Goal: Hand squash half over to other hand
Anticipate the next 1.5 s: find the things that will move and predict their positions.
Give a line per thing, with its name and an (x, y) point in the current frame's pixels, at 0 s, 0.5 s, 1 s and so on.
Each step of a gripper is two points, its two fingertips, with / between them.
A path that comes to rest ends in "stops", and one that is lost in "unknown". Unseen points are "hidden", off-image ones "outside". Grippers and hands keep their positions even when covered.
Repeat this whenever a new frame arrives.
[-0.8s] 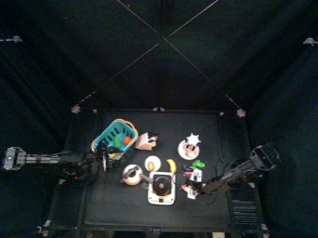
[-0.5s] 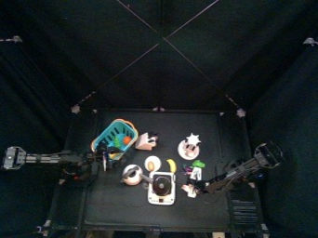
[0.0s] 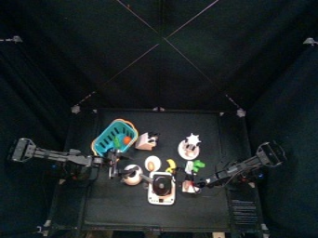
yellow squash half: (169, 170) (167, 169) (164, 168) (162, 167)
robot's left gripper: (131, 159)/(129, 171) (146, 163)/(144, 175) (159, 165)/(158, 177) (164, 164)/(163, 177)
robot's right gripper: (174, 175)/(175, 172) (166, 170)/(166, 166) stops

